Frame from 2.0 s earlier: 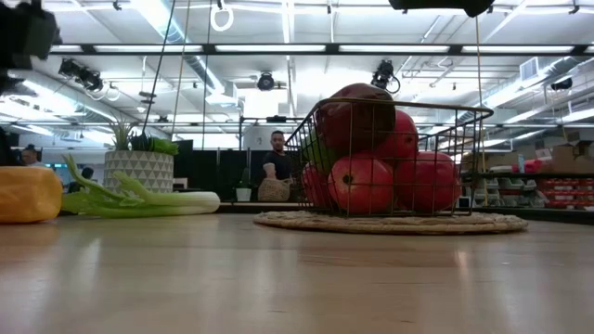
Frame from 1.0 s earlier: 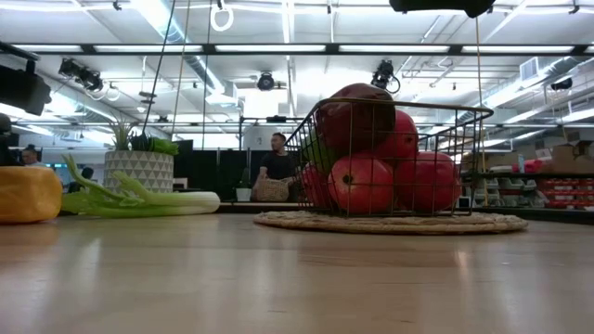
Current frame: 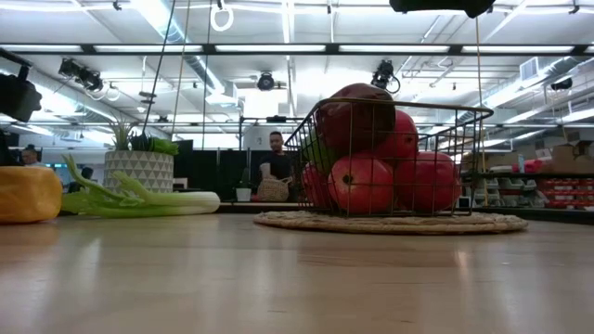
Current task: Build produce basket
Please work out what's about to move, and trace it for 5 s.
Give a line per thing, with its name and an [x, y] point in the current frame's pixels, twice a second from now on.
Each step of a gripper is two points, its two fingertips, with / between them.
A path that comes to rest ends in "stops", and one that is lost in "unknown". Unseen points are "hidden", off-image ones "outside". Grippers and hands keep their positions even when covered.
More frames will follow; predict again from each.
orange bell pepper: hidden [22, 123] [226, 7] [315, 25] [375, 43] [391, 51] [386, 58] [378, 69] [371, 81] stops
robot's left gripper: outside [46, 141]/[6, 125] [248, 23]/outside [335, 22]/outside [390, 49]/[403, 33] [397, 51]/[410, 39] [393, 59]/[404, 52] [373, 76]/[387, 81] [369, 80]/[386, 81] [372, 75]/[385, 82] [373, 72]/[386, 79]
robot's right gripper: outside/[393, 9] outside/[393, 9] outside outside outside outside/[390, 1] [364, 6]/[387, 11] [371, 32]/[390, 29] [362, 46]/[381, 34] [352, 42]/[373, 31] [350, 41]/[371, 31]

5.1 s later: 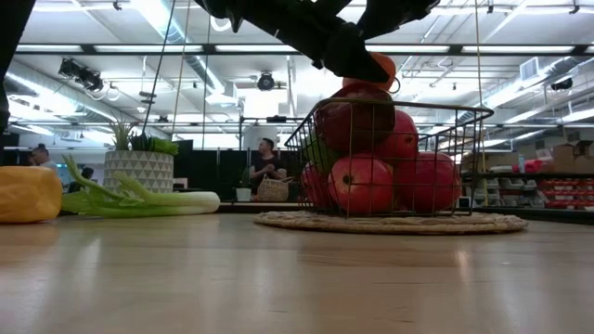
orange bell pepper: [369, 82] [362, 93] hidden hidden hidden [370, 161] stops
red pomegranate: [390, 137] [390, 137] [390, 137] [391, 138] [394, 144] [402, 169] stops
robot's left gripper: [373, 72]/[386, 79] [364, 85]/[378, 92] [360, 109]/[366, 108] [364, 107]/[368, 108] [367, 102]/[371, 107] [354, 76]/[360, 73] [301, 76]/[298, 62] [235, 111]/[256, 117] [188, 159]/[213, 170] [169, 164]/[198, 175] [140, 184]/[168, 199]
robot's right gripper: [350, 41]/[371, 31] [350, 40]/[368, 32] [350, 30]/[366, 22] [351, 65]/[366, 55] [353, 109]/[366, 94] [355, 93]/[371, 77] [352, 51]/[372, 45] [353, 63]/[371, 50] [353, 65]/[370, 49] stops

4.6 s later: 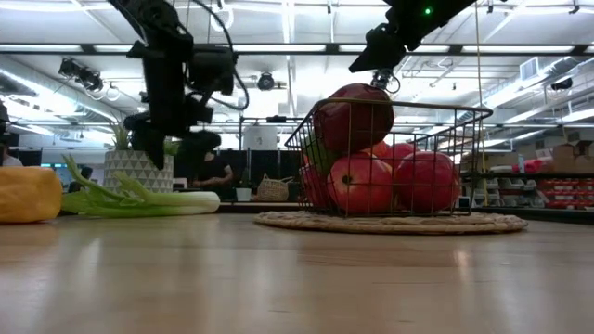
green and white leek: [141, 198] [142, 198] [142, 198] [143, 198] [144, 198] [152, 197] [203, 166] [236, 113] [275, 84] [314, 69] [343, 77]
robot's left gripper: [162, 168]/[191, 181] [144, 188]/[173, 202] [137, 208]/[165, 218] [141, 210]/[170, 219] [141, 208]/[169, 217] [151, 209]/[162, 214] [208, 180]/[210, 180] [233, 122]/[236, 123] [268, 96]/[269, 97] [287, 81]/[285, 85] [315, 72]/[312, 77]
robot's right gripper: [352, 69]/[368, 53] [351, 69]/[367, 53] [350, 68]/[365, 53] [347, 68]/[361, 54] [346, 67]/[360, 54] [343, 66]/[356, 53] [346, 66]/[360, 52] [361, 44]/[378, 24] [368, 22]/[388, 2] [359, 1]/outside [357, 44]/[377, 23]

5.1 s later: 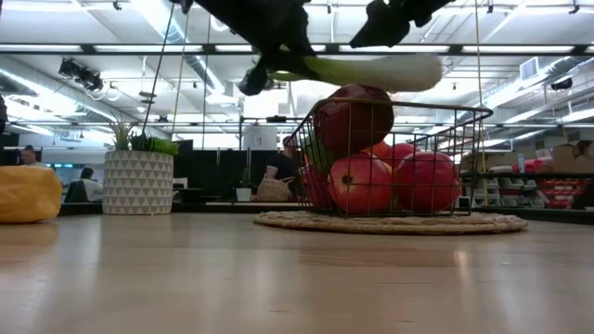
green and white leek: [353, 71] [369, 89] [369, 117] [366, 120] [362, 127] stops
dark red apple: [354, 119] [354, 119] [329, 123] stops
red pomegranate: [360, 185] [360, 185] [336, 186] stops
red pomegranate: [427, 182] [427, 182] [412, 181] stops
robot's left gripper: [320, 71]/[317, 77] [336, 81]/[333, 88] [337, 80]/[332, 91] [339, 68]/[327, 99] [315, 63]/[305, 95] [274, 66]/[275, 96] [247, 48]/[250, 79] [203, 99]/[208, 111] [82, 120]/[74, 126] [37, 125]/[17, 127] [42, 130]/[27, 131]
robot's right gripper: [353, 44]/[375, 26] [339, 75]/[359, 54] [337, 107]/[356, 80] [344, 110]/[362, 81] [356, 128]/[375, 101] [359, 96]/[380, 74] [372, 108]/[391, 83] [379, 73]/[401, 49] [381, 68]/[398, 47] [381, 74]/[397, 53] [381, 75]/[396, 53]

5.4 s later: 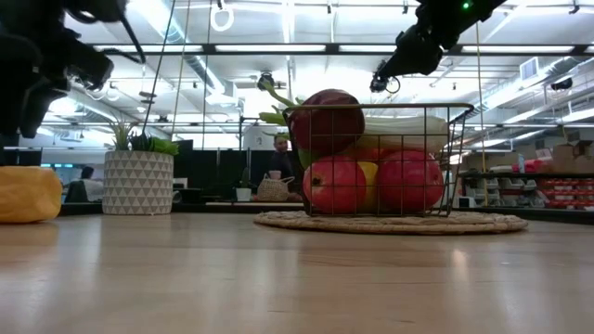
yellow bell pepper: [20, 195] [20, 195] [20, 195] [26, 195] [29, 193] [45, 194] [63, 195] [82, 196] stops
robot's left gripper: [27, 136]/[9, 135] [22, 146]/[11, 148] [32, 163]/[15, 163] [30, 157]/[18, 159] [22, 174]/[22, 184] [35, 174]/[53, 190] [45, 173]/[57, 187] [112, 153]/[118, 154] [99, 148]/[101, 151] [80, 161]/[86, 173] [80, 174]/[87, 190]
robot's right gripper: [381, 75]/[396, 53] [381, 75]/[396, 53] [380, 75]/[395, 54] [380, 76]/[394, 55] [379, 78]/[392, 58] [378, 78]/[392, 60] [378, 80]/[390, 62] [395, 97]/[406, 77] [404, 106]/[414, 87] stops

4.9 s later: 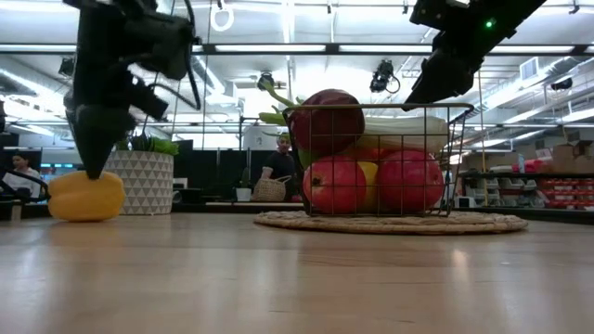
yellow bell pepper: [86, 196] [103, 186] [158, 161] [260, 86] [343, 43] [373, 48] [369, 62] [366, 90] [359, 100] stops
robot's left gripper: [85, 160]/[91, 176] [72, 213]/[84, 223] [138, 184]/[148, 184] [266, 65]/[271, 49] [351, 80]/[355, 74] [373, 78]/[381, 74] [367, 85]/[373, 82] [363, 89]/[368, 86] [344, 68]/[345, 61] [301, 62]/[299, 51] [292, 92]/[296, 80]
robot's right gripper: [405, 108]/[414, 90] [405, 108]/[414, 90] [405, 108]/[414, 90] [399, 96]/[410, 78] [375, 3]/[395, 6] [368, 14]/[387, 16] [368, 15]/[387, 16] [372, 42]/[391, 38] [385, 74]/[398, 65] [406, 99]/[415, 89] [417, 59]/[426, 60]

